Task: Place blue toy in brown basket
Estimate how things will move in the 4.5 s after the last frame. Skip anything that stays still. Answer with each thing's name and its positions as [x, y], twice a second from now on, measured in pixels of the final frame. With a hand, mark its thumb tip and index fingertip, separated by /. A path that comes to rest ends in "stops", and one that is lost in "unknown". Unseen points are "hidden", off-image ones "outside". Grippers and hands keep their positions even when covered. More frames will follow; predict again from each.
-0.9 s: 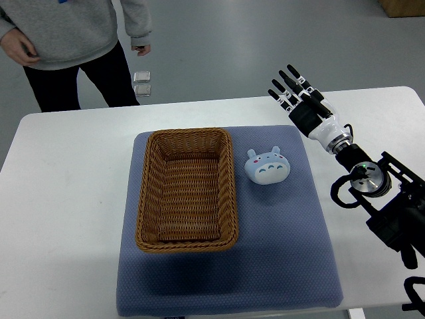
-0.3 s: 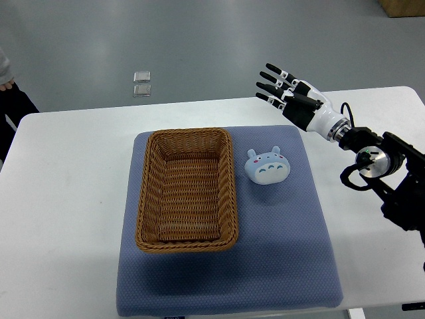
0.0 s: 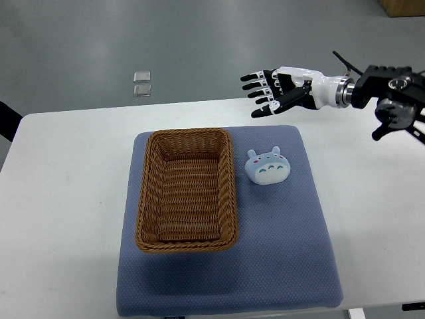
blue plush toy: [267, 167] [267, 167] [267, 167] [266, 168] [266, 166] [225, 141] [195, 131] [190, 147] [186, 164] [183, 172]
black and white robot hand: [253, 116]/[242, 79] [277, 141]/[247, 110] [277, 167]/[251, 136] [277, 174]/[256, 146] [274, 172]/[261, 149] [233, 144]/[222, 121] [204, 130]/[191, 106] [195, 140]/[178, 113] [187, 150]/[165, 119] [178, 111]/[162, 72]

